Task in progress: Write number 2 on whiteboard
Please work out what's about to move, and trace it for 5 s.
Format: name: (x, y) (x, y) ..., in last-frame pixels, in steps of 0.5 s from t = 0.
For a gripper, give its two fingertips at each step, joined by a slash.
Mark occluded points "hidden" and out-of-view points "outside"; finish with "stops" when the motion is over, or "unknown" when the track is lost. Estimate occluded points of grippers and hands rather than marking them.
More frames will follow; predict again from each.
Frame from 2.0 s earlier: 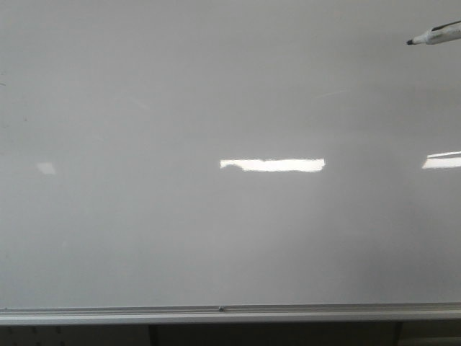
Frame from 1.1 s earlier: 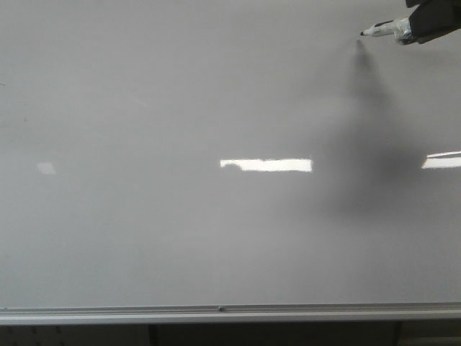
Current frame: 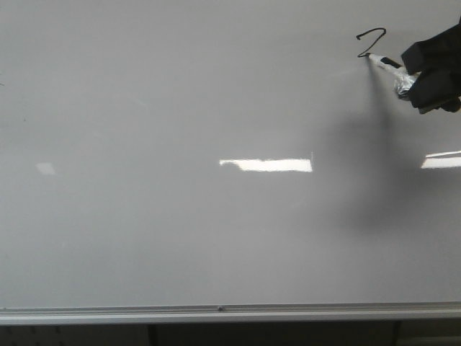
whiteboard marker with taped magnet: (406, 77) (432, 45) (350, 45) (316, 94) (317, 94) (304, 99) (223, 99) hidden hidden hidden (2, 36)
left gripper: outside outside outside (131, 69)/(117, 43) (260, 126)/(246, 95) (260, 121)/(247, 95) (179, 109)/(170, 82) outside outside outside (12, 60)/(0, 58)
right gripper: (413, 98)/(407, 63) (440, 69)/(443, 22) (396, 83)/(394, 38) (389, 137)/(370, 78) (389, 137)/(371, 78) (403, 137)/(386, 81) (456, 121)/(453, 81) outside outside outside outside

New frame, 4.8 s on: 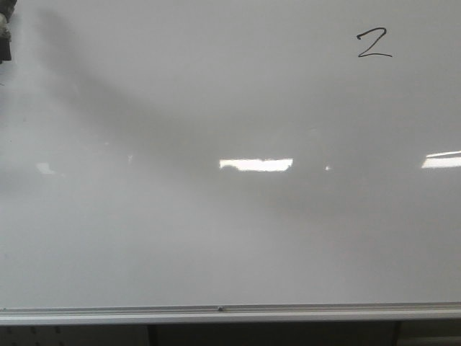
whiteboard marker with taped magnet: (1, 26) (3, 53) stops
left gripper: (7, 50)/(0, 46) (19, 75)/(0, 78) outside outside outside outside outside outside outside outside outside

